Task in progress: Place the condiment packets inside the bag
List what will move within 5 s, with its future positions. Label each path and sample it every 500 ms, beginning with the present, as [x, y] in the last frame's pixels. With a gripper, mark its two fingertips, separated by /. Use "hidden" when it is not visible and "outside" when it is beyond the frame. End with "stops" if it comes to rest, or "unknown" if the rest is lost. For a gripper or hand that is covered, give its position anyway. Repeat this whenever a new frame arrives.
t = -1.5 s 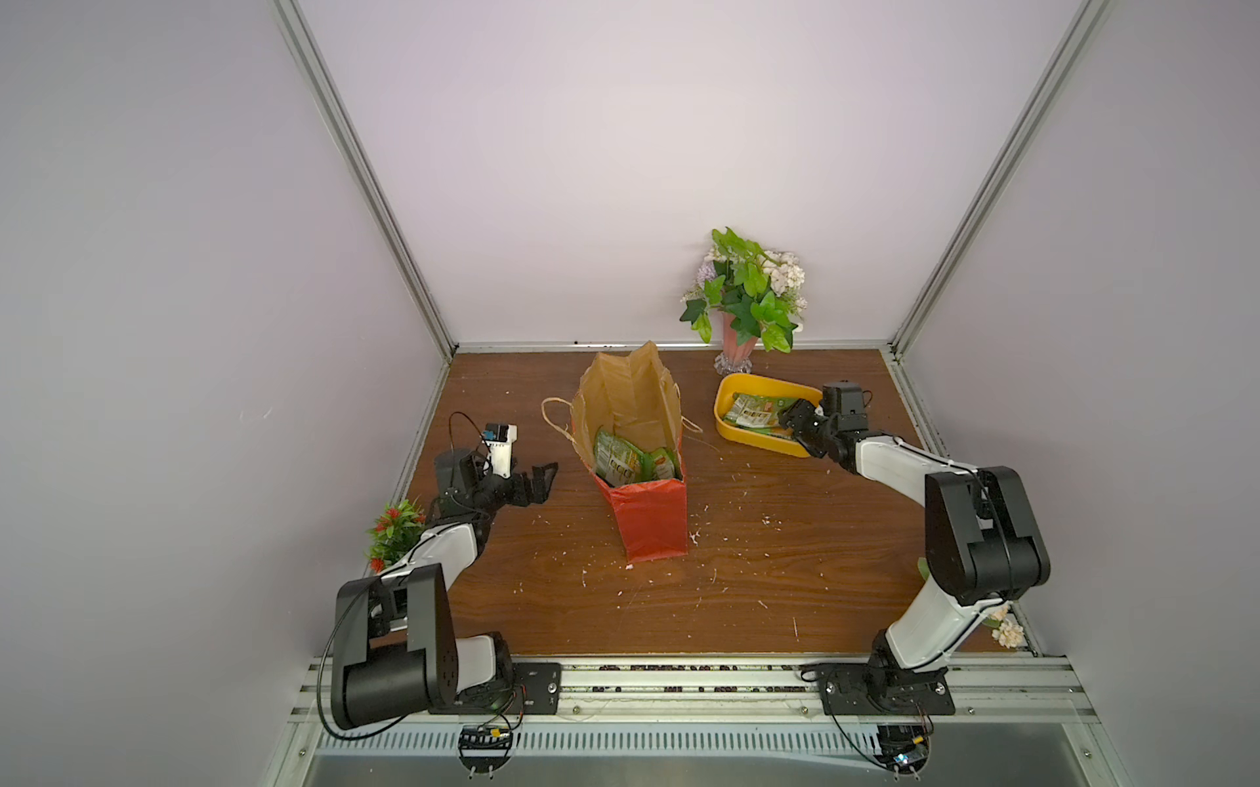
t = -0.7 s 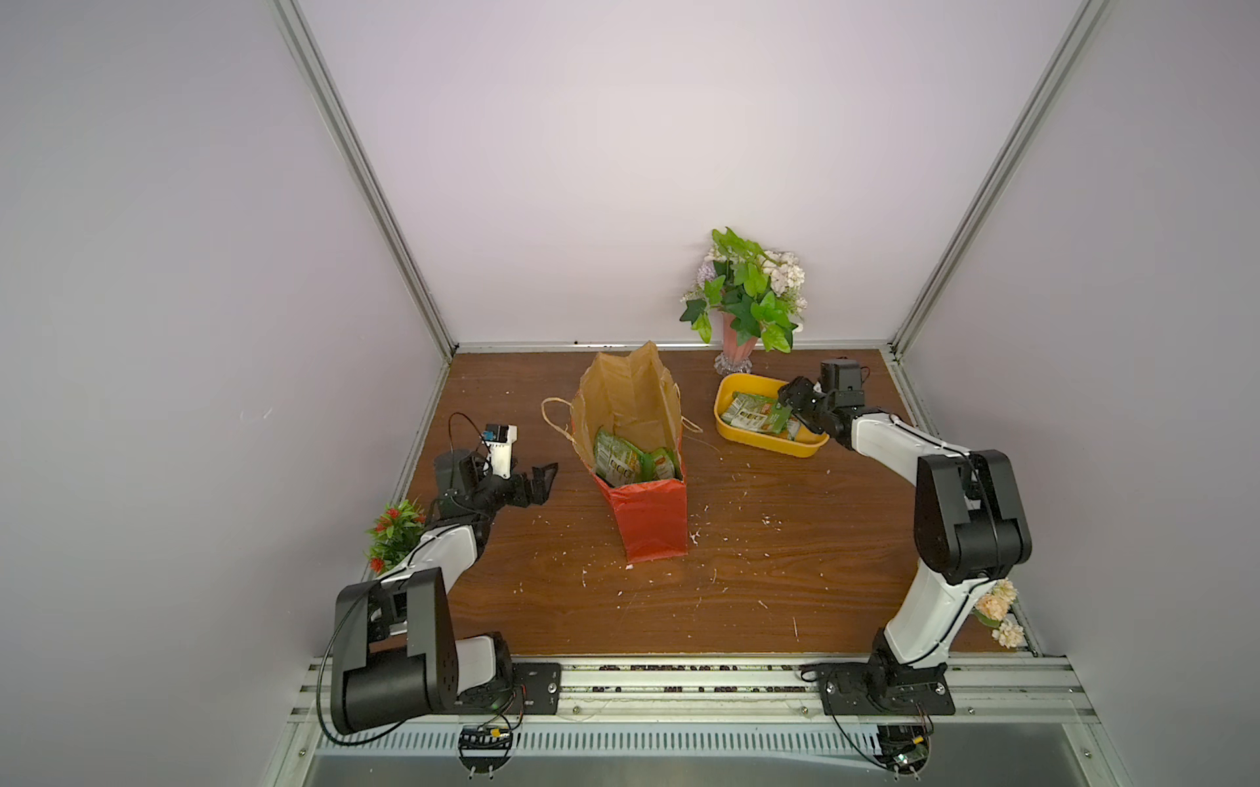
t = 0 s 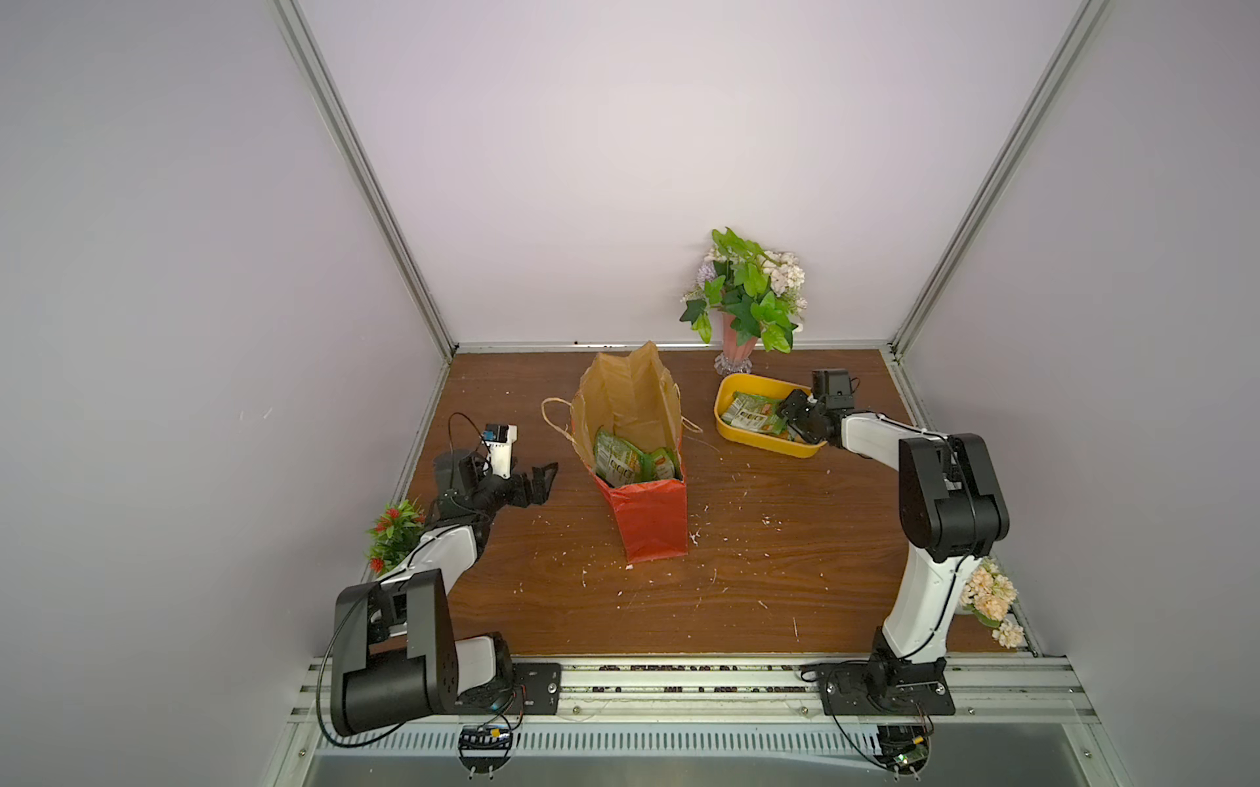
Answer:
green and white packet: [758, 413] [758, 413] [758, 413] [758, 413] [766, 408] [784, 381] [682, 371] [647, 399] [655, 439] [656, 453] [656, 453]
robot's right gripper: [777, 404]/[792, 417] [777, 398]/[795, 413] [779, 403]/[791, 412] [781, 401]/[784, 403] [777, 400]/[777, 400] [797, 353]/[797, 353] [696, 335]/[696, 335] [642, 374]/[642, 374] [703, 344]/[730, 346] [790, 400]/[812, 407] [777, 420]/[800, 431]

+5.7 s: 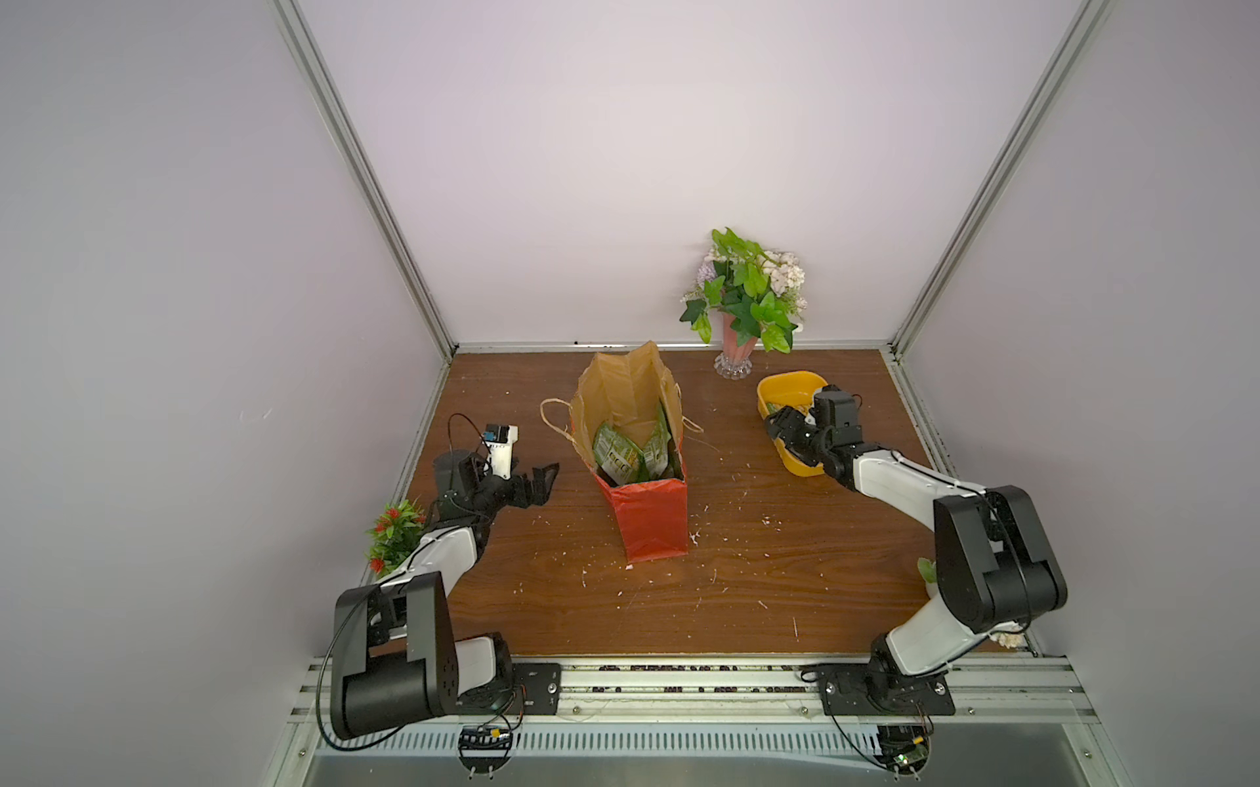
green and orange packet: [795, 419] [795, 419] [795, 417] [799, 405] [800, 381] [744, 376] [687, 376] [633, 438] [626, 448] stops
robot's right gripper: [765, 419]/[786, 435] [781, 418]/[802, 438] [785, 416]/[802, 433] [796, 420]/[796, 420] [818, 391]/[818, 391] [798, 402]/[798, 402] [692, 385]/[692, 385] [647, 390]/[673, 384] [785, 381]/[823, 390] [792, 428]/[831, 442] [795, 418]/[832, 436]

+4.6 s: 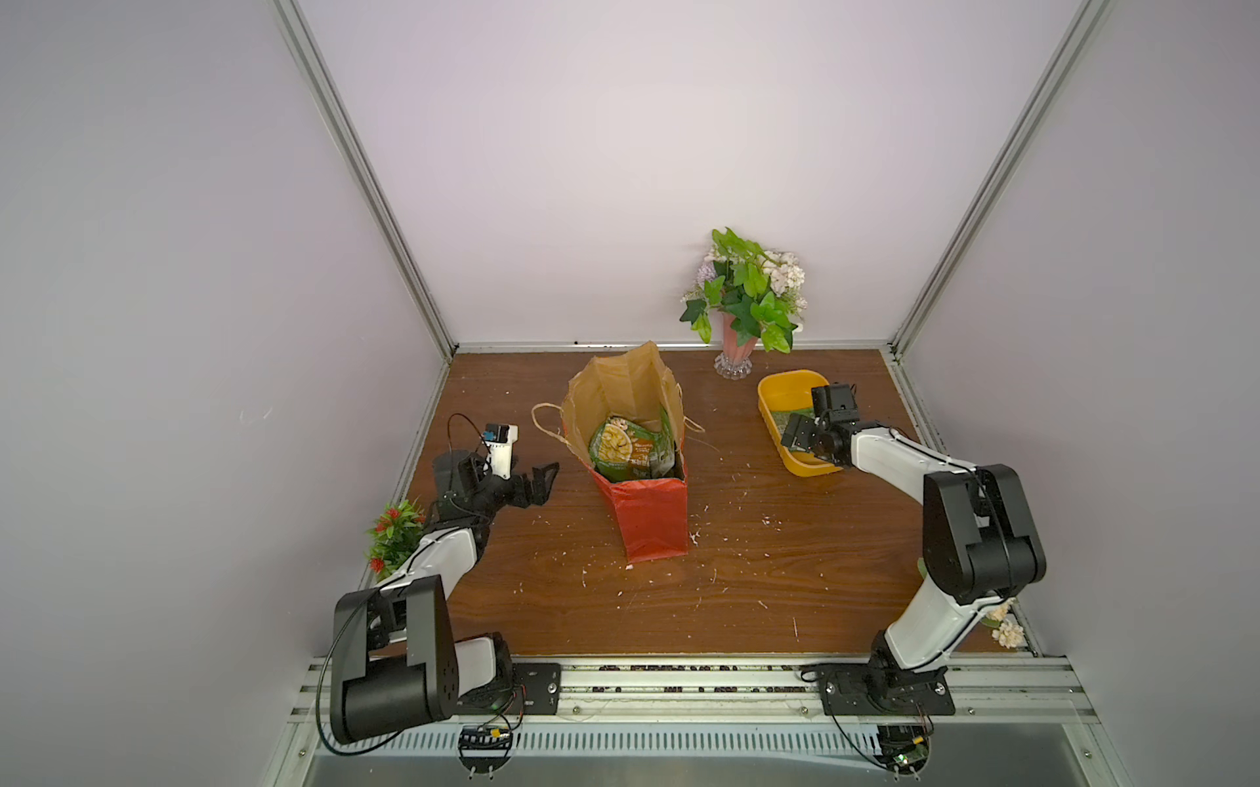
yellow plastic tray: [803, 423] [813, 423] [813, 423] [812, 424] [808, 426] [802, 432] [790, 451] stops
green packet with white label: [803, 433] [811, 435] [811, 434] [809, 432] [805, 432] [798, 436] [787, 456] stops
robot's right gripper: [791, 431]/[829, 446] [795, 418]/[832, 435] [792, 413]/[826, 430] [803, 415]/[806, 418] [792, 421]/[792, 421] [774, 450]/[774, 450] [758, 477]/[763, 478] [770, 437]/[811, 449] [768, 434]/[802, 457] [762, 419]/[791, 444] [769, 428]/[782, 439]

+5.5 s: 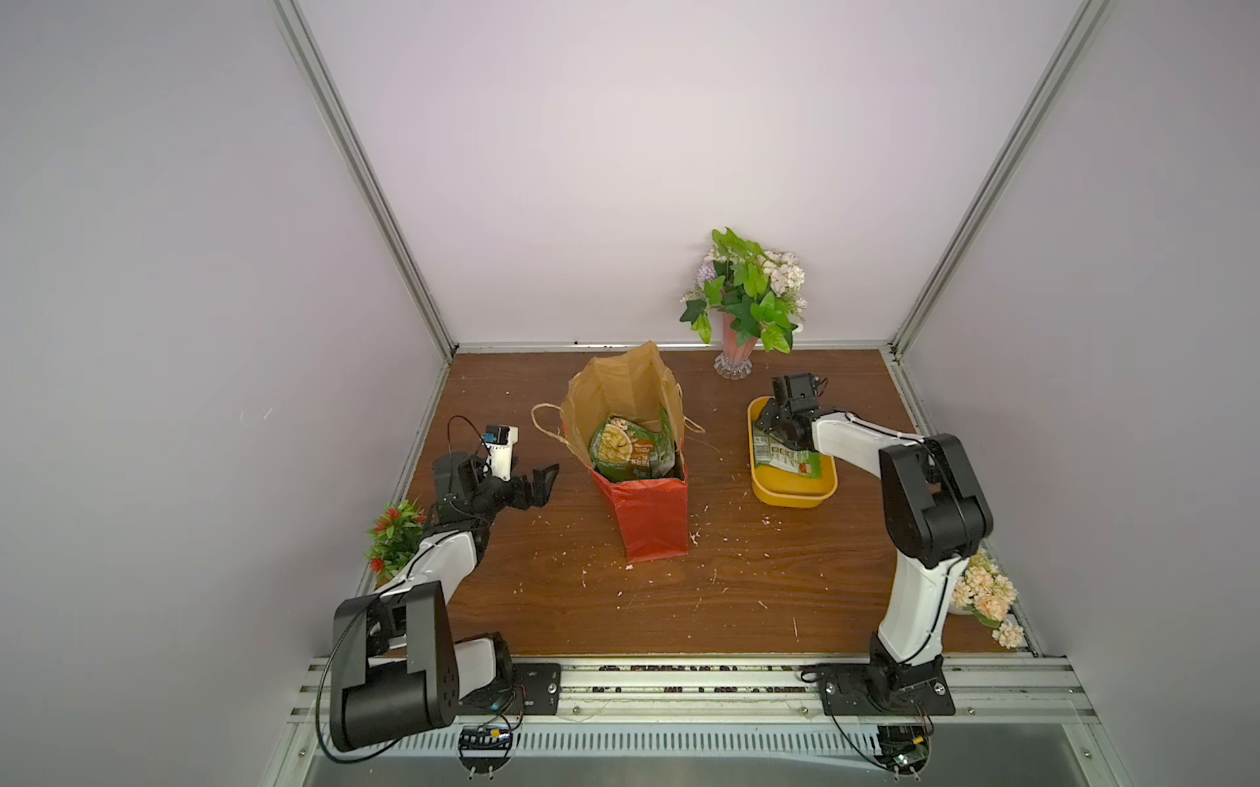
yellow plastic tray: [791, 451] [791, 451] [787, 443] [780, 428] [776, 421] [774, 421] [776, 432] [780, 459] stops
green packet with white label: [787, 454] [786, 449] [781, 432] [777, 412] [776, 403] [774, 405] [776, 419] [778, 447] [782, 459] stops
robot's right gripper: [762, 416]/[778, 426] [757, 444]/[785, 463] [755, 430]/[779, 455] [755, 414]/[771, 433] [766, 426]/[766, 426] [765, 412]/[766, 412] [748, 441]/[764, 449] [759, 494]/[778, 497] [754, 465]/[790, 453] [752, 478]/[779, 449] [752, 455]/[779, 434]

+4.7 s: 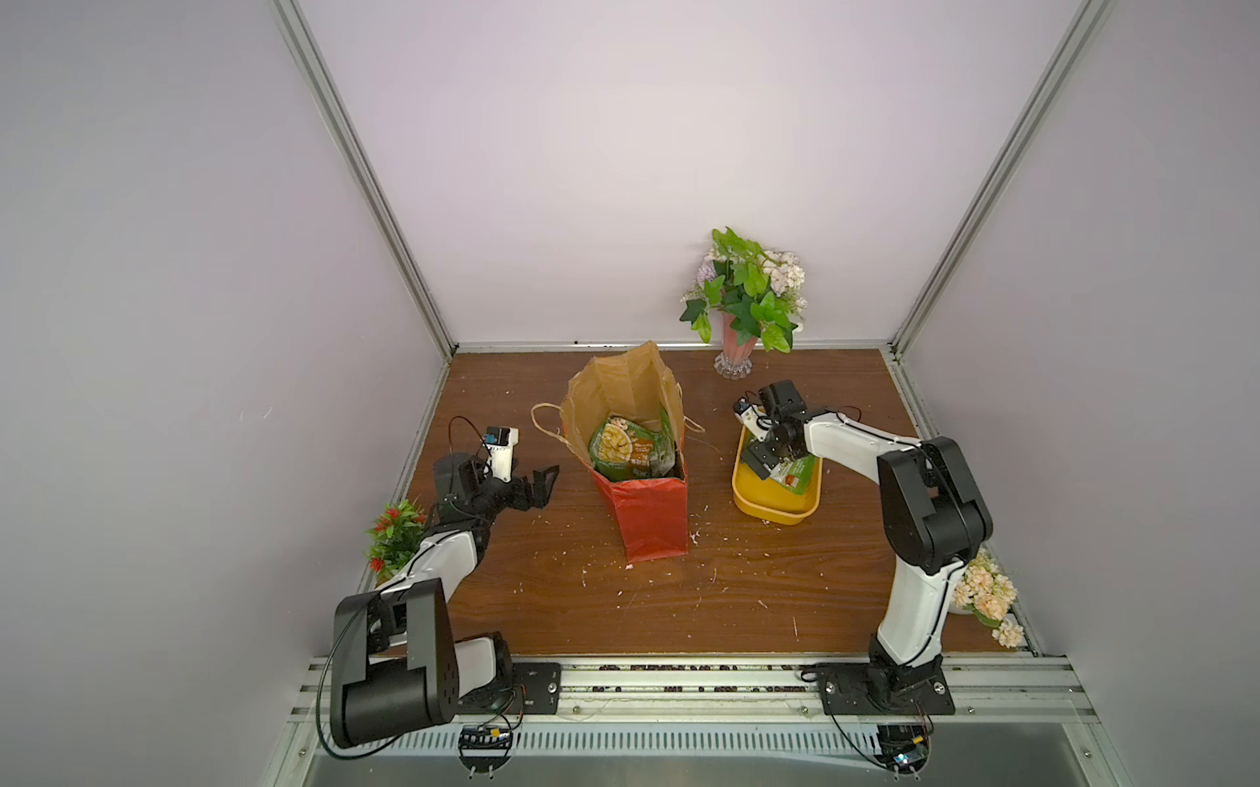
green packet with white label: [784, 460] [787, 456] [792, 458] [779, 421] [658, 400] [617, 431] [632, 450] stops
robot's left gripper: [518, 461]/[557, 468] [518, 460]/[557, 468] [517, 460]/[557, 468] [517, 460]/[557, 468] [507, 461]/[547, 465] [503, 459]/[544, 462] [503, 459]/[544, 462] [494, 463]/[537, 461] [495, 458]/[542, 456] [492, 462]/[540, 458] [490, 452]/[538, 447]
robot's right gripper: [752, 462]/[780, 436] [755, 448]/[772, 438] [765, 442]/[767, 441] [761, 392]/[763, 392] [642, 380]/[643, 379] [580, 404]/[587, 400] [627, 383]/[657, 366] [778, 427]/[826, 426] [829, 473]/[881, 480] [823, 466]/[874, 469] [824, 445]/[872, 448]

